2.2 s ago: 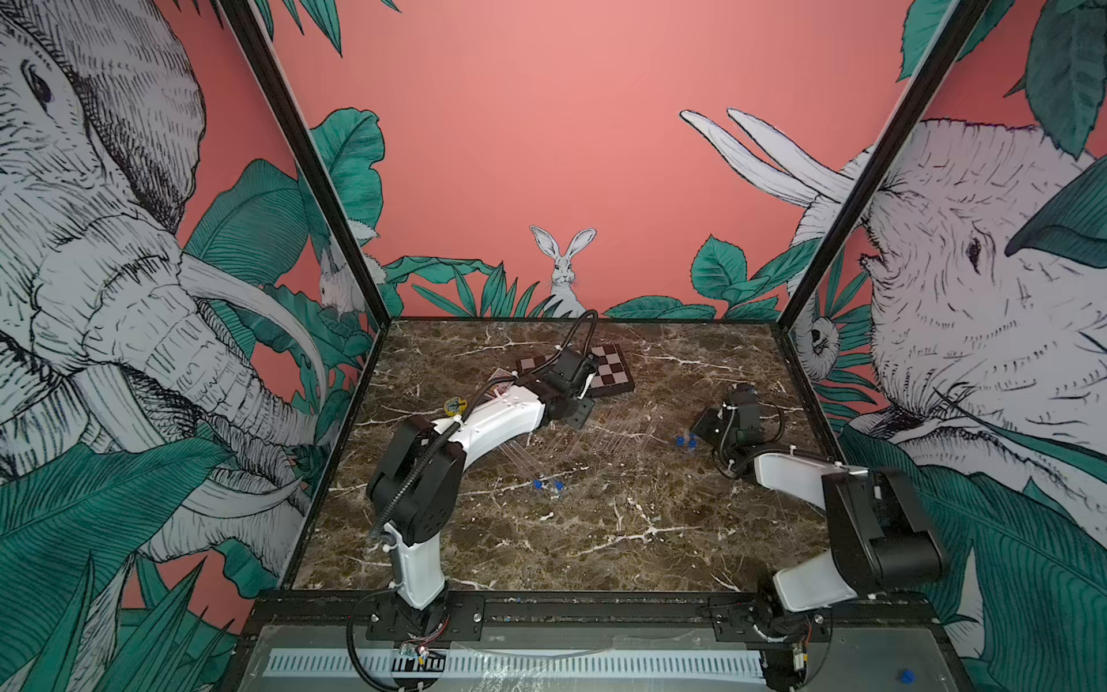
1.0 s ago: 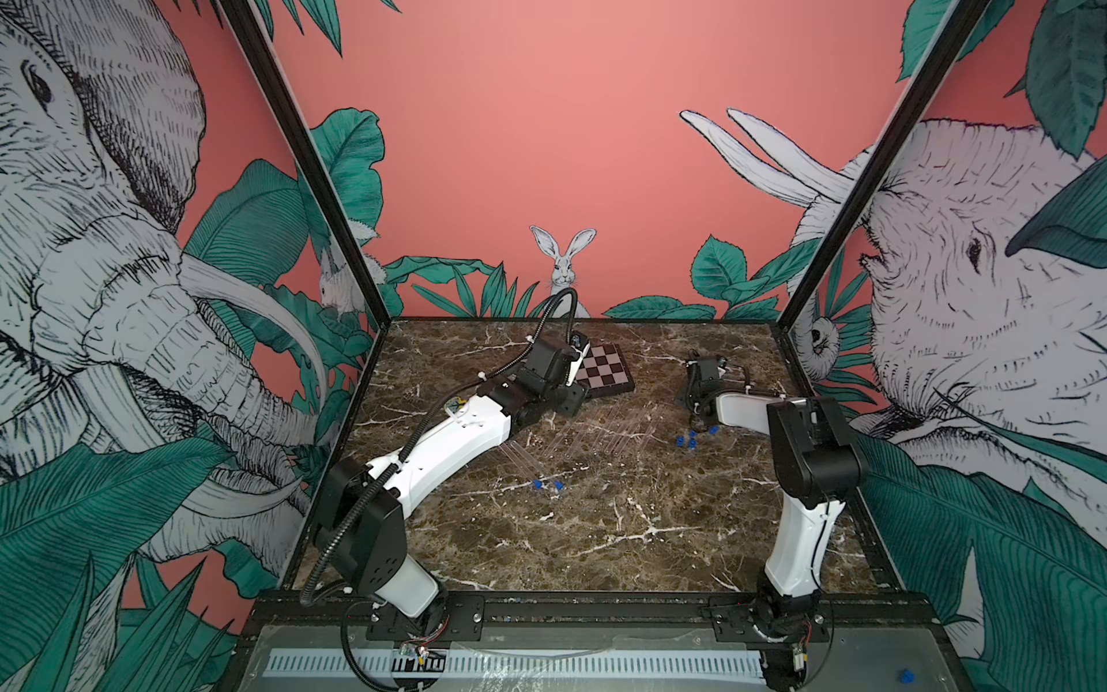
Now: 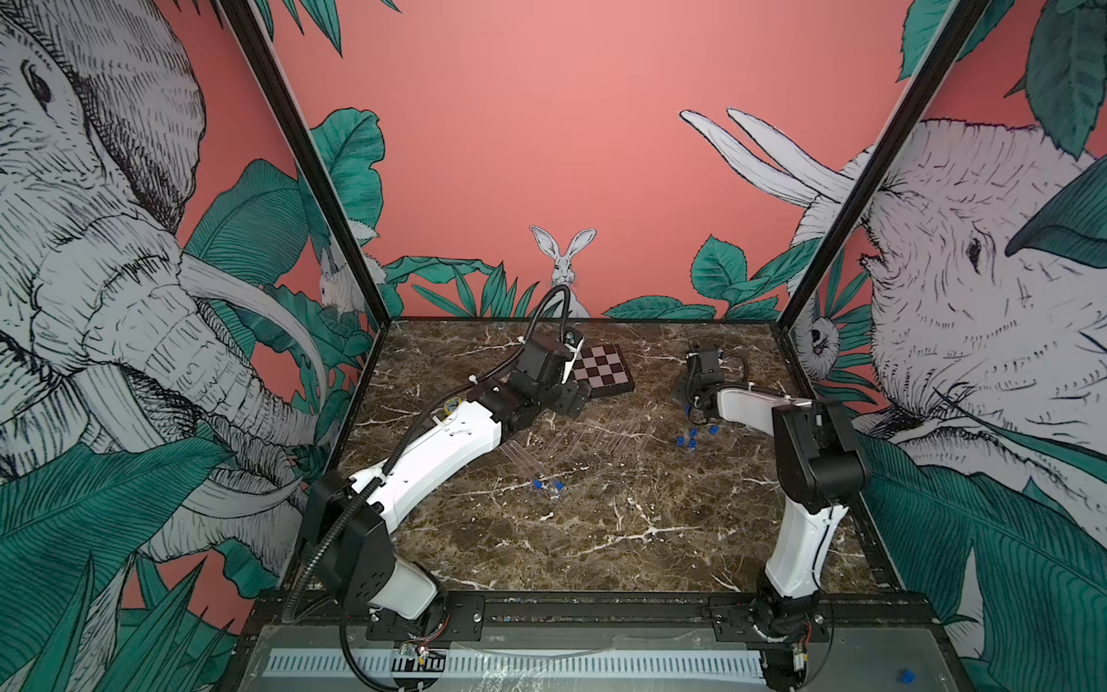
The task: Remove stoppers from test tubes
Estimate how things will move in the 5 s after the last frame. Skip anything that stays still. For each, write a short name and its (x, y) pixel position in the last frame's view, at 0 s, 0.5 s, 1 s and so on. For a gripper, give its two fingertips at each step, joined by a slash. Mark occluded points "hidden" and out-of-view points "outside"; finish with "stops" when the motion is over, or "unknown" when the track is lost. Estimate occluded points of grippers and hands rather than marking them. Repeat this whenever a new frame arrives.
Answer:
left gripper: (571, 417)/(583, 412) (530, 425)/(544, 419) (526, 453)/(539, 444) (519, 476)/(530, 465) (517, 481)/(528, 469) (517, 481)/(528, 469) (517, 480)/(528, 468) stops
right gripper: (678, 398)/(690, 403) (696, 371)/(704, 377) (703, 394)/(712, 401) (701, 402)/(710, 409) stops

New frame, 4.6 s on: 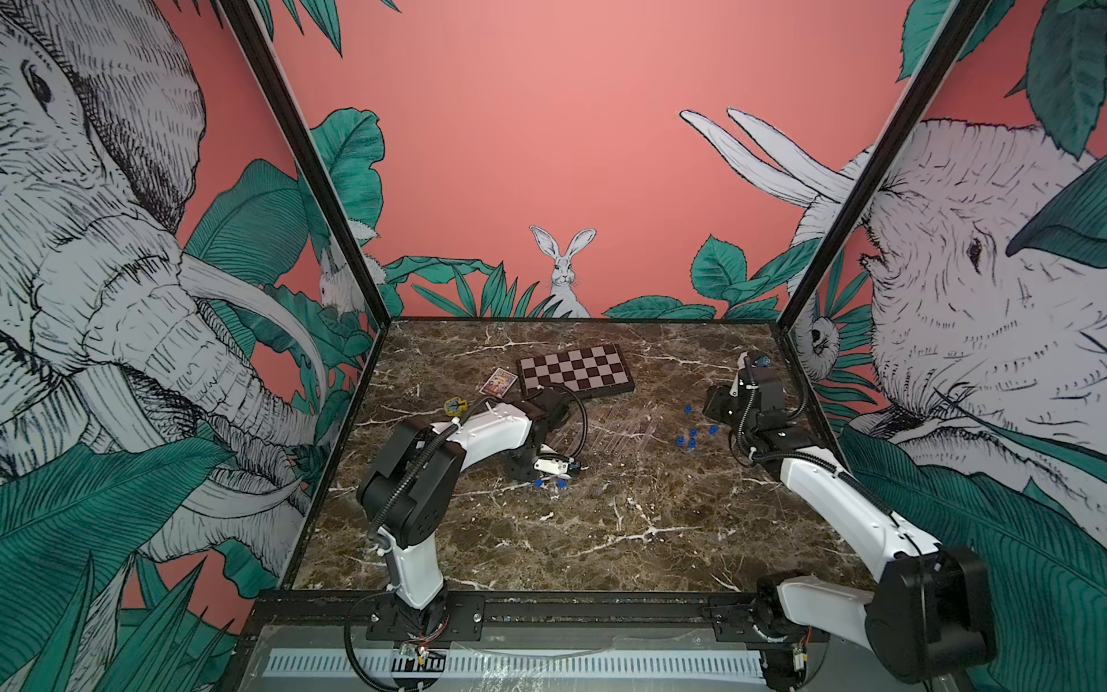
clear test tube with blue stopper: (521, 464) (524, 462) (526, 460) (574, 422) (633, 382) (649, 372) (655, 375) (662, 380) (667, 377) stops
left gripper: (524, 477)/(531, 467) (524, 474)/(529, 467) (524, 471)/(528, 464) (568, 428)/(569, 421) (629, 387)/(628, 380) (646, 377)/(644, 371) (652, 380)/(650, 373) (658, 387)/(656, 380) (664, 384)/(662, 377) stops
right gripper: (702, 405)/(711, 412) (702, 405)/(711, 412) (704, 403)/(711, 410) (694, 380)/(694, 397) (682, 369)/(678, 385) (671, 368)/(666, 381) (673, 369)/(667, 381) (680, 371)/(675, 383) (685, 367)/(680, 377) stops

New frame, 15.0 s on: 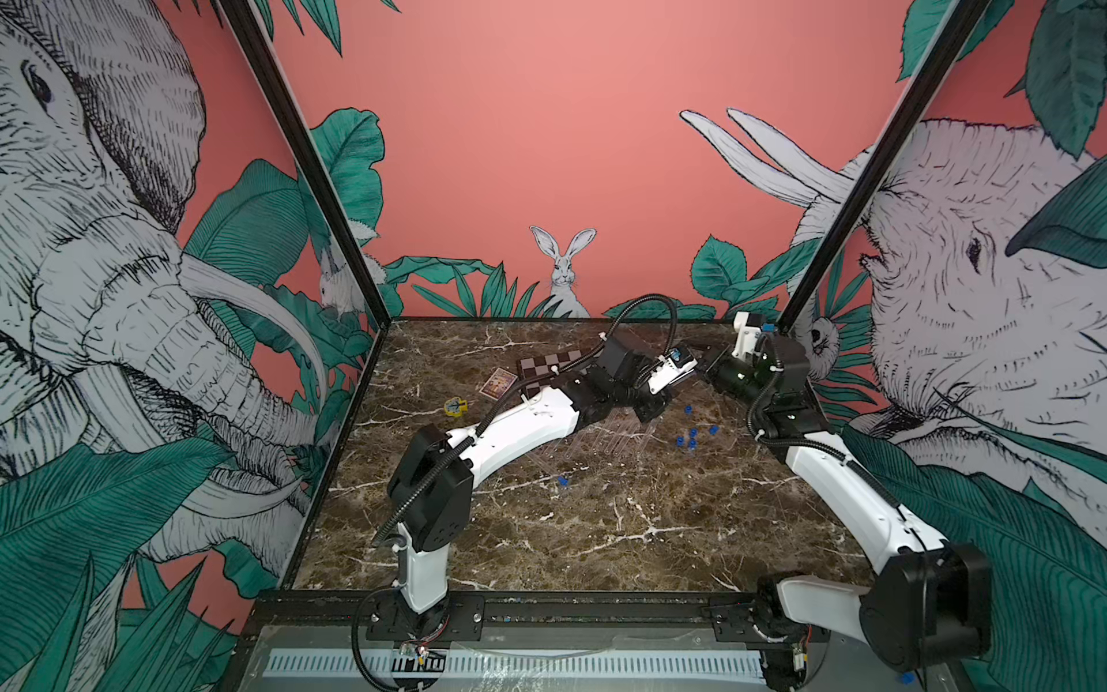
clear test tube with blue stopper: (678, 381) (681, 378) (684, 381) (682, 381) (675, 388) (631, 424) (611, 461) (585, 474) (562, 469) (552, 464) (552, 464)
left gripper: (673, 388)/(671, 381) (676, 385)/(674, 378) (679, 388)/(677, 381) (677, 388)/(675, 380) (676, 394)/(670, 382) (651, 406)/(643, 396) (640, 414)/(630, 405) (609, 424)/(598, 415) (557, 432)/(545, 426) (550, 441)/(538, 434) (553, 444)/(541, 437)
right gripper: (699, 365)/(695, 372) (703, 364)/(700, 371) (707, 367)/(704, 374) (707, 365)/(704, 375) (720, 355)/(716, 369) (743, 348)/(739, 364) (720, 376)/(718, 392) (688, 400)/(688, 415) stops

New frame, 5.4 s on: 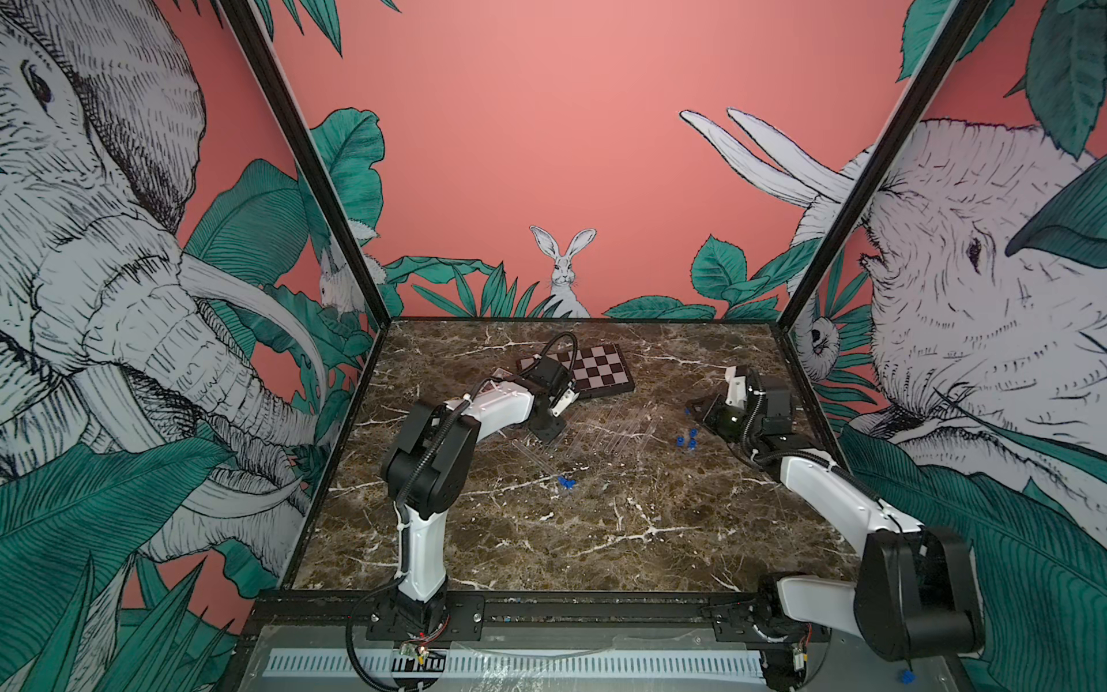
clear test tube with blue stopper: (541, 462) (541, 462) (543, 460) (543, 462) (543, 462) (543, 462) (543, 463) (544, 464) (548, 459) (598, 404) (642, 373)
left gripper: (553, 443)/(541, 436) (557, 436)/(545, 429) (557, 433)/(545, 426) (551, 406)/(542, 398) (533, 430)/(536, 419) (529, 455)/(537, 443) (529, 470)/(540, 457) (532, 470)/(540, 460) (535, 465)/(541, 457) (586, 411)/(587, 404) (632, 381)/(630, 374)
right gripper: (688, 401)/(690, 415) (688, 403)/(690, 417) (688, 403)/(690, 417) (687, 403)/(689, 417) (685, 402)/(687, 416) (688, 404)/(689, 419) (690, 407)/(690, 422) (690, 407)/(690, 422) (690, 407)/(690, 422) (683, 389)/(682, 403) (680, 367)/(676, 381)

